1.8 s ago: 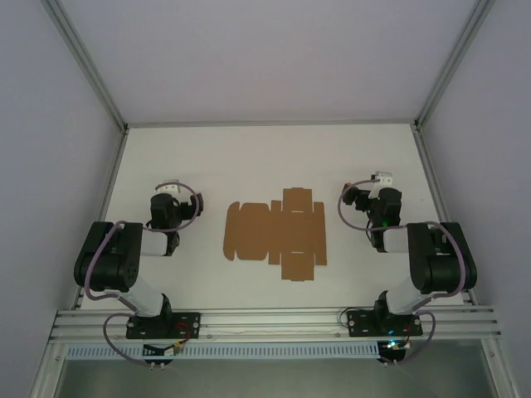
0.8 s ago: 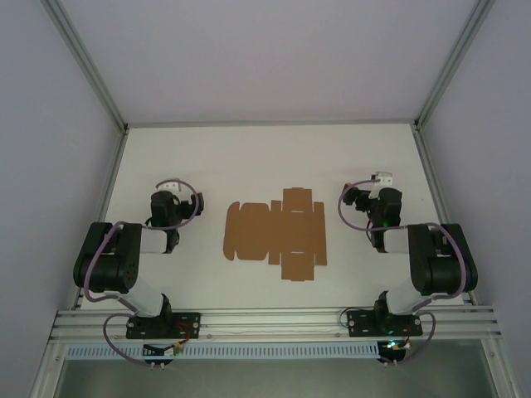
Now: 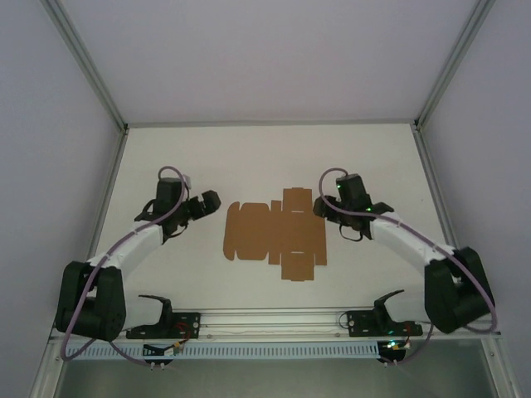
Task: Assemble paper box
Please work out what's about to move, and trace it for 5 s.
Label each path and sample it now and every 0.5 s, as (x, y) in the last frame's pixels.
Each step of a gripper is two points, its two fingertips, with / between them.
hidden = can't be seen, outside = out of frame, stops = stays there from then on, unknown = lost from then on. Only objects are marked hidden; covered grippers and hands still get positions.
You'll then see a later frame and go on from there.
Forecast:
brown cardboard box blank: (279, 233) (278, 231) (277, 222) (278, 218) (280, 209) (280, 174) (280, 166) (278, 171) (269, 203) (263, 226) (262, 229)
robot's left gripper: (190, 205)/(215, 197) (219, 223)/(241, 215) (229, 217)/(249, 209) (242, 199)/(252, 197) (245, 195)/(245, 195) (237, 170)/(237, 170) (235, 166)/(235, 166) (232, 168)/(232, 168) (201, 189)/(225, 182) (200, 189)/(227, 180) (234, 169)/(258, 160)
robot's right gripper: (319, 204)/(333, 208) (316, 220)/(321, 223) (315, 214)/(320, 217) (312, 211)/(316, 214) (320, 213)/(331, 218) (326, 180)/(342, 184) (322, 182)/(329, 183) (327, 181)/(327, 181) (316, 189)/(316, 189) (297, 194)/(297, 194) (287, 190)/(287, 190)

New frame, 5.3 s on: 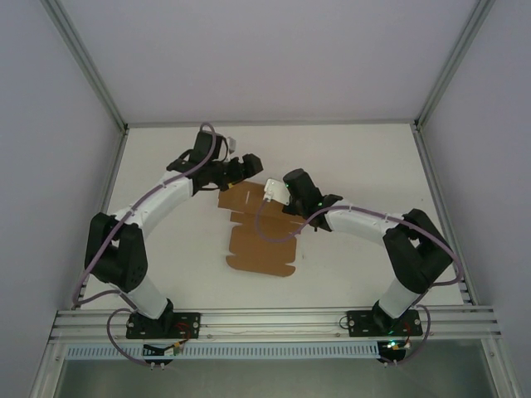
brown cardboard box blank: (262, 226) (260, 228) (260, 225) (261, 221) (261, 223) (257, 217) (255, 214) (253, 214) (260, 220) (268, 221) (271, 219)
robot's left gripper: (241, 175)/(261, 166) (253, 182)/(267, 176) (265, 180)/(267, 180) (217, 192)/(243, 186) (197, 217)/(220, 209) (216, 209)/(234, 205) (237, 202)/(243, 201) (242, 203)/(242, 203) (245, 209)/(246, 209) (215, 214)/(238, 208) (199, 183)/(227, 182)

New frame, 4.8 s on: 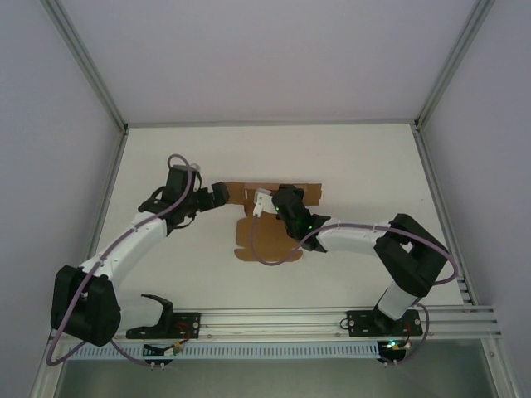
robot's left gripper: (195, 195)/(222, 189) (213, 177)/(238, 187) (230, 190)/(234, 193) (242, 205)/(242, 205) (242, 205)/(251, 208) (198, 190)/(226, 192) (211, 198)/(231, 198) (236, 206)/(252, 209) (247, 205)/(259, 209) (248, 197)/(255, 199) (251, 193)/(252, 193)

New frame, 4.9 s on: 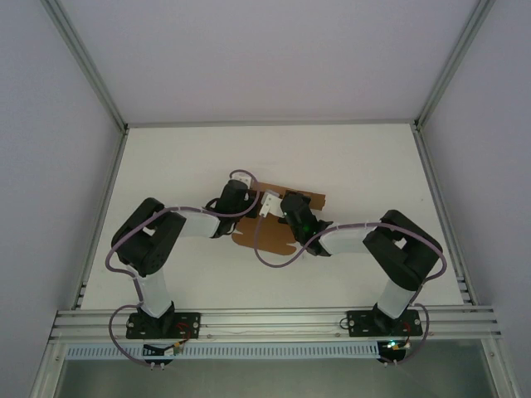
brown cardboard box blank: (273, 216) (274, 214) (273, 213) (273, 213) (273, 212) (273, 211) (272, 211) (272, 209) (275, 209) stops
robot's left gripper: (252, 193)/(253, 194) (251, 190)/(252, 190) (240, 194)/(251, 194) (247, 191)/(256, 191) (250, 189)/(250, 189) (249, 184)/(249, 184) (250, 188)/(250, 188) (250, 191)/(251, 191) (254, 193)/(254, 193) (260, 188)/(261, 188) (255, 183)/(256, 183)
robot's right gripper: (287, 192)/(287, 192) (286, 189)/(286, 189) (286, 189)/(286, 189) (285, 188)/(285, 188) (283, 191)/(286, 185) (300, 188)/(329, 167) (306, 178)/(337, 167) (293, 187)/(320, 178) (294, 175)/(321, 176) (307, 182)/(337, 178) (334, 200)/(363, 205)

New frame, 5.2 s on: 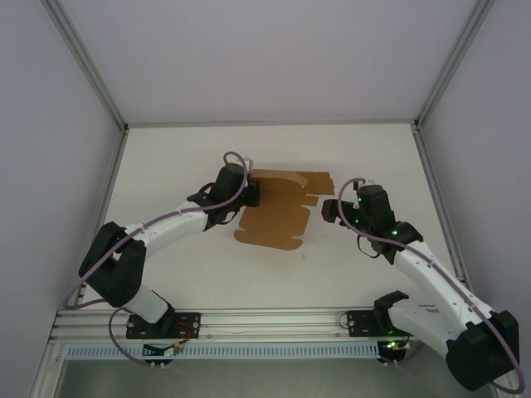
robot's left gripper: (256, 184)/(256, 184) (255, 182)/(256, 182) (257, 182)/(258, 182) (256, 181)/(257, 181) (256, 179)/(257, 179) (259, 181)/(259, 181) (263, 187)/(264, 187) (265, 190)/(265, 190) (263, 187)/(263, 187) stops
robot's right gripper: (329, 203)/(357, 207) (315, 195)/(341, 198) (303, 190)/(321, 193) (301, 188)/(306, 189) (301, 188)/(301, 188) (308, 188)/(321, 192) (324, 179)/(355, 174) (308, 189)/(334, 178) (300, 172)/(327, 171) (305, 175)/(335, 175) (321, 193)/(338, 188)

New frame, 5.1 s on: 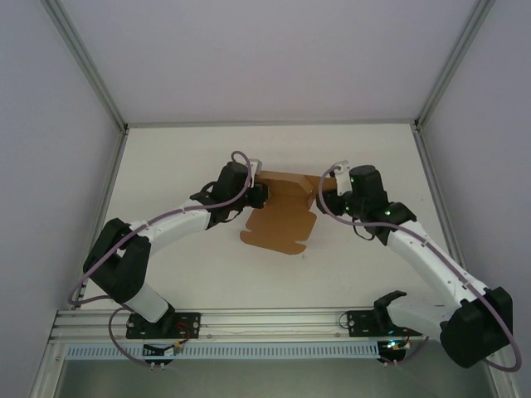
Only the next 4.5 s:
robot's right gripper: (320, 193)/(333, 189) (323, 189)/(331, 186) (326, 193)/(337, 189) (326, 194)/(329, 193) (323, 189)/(330, 187) (320, 189)/(325, 187) (333, 187)/(339, 186) (325, 185)/(338, 183) (363, 177)/(388, 181) (322, 191)/(337, 190)

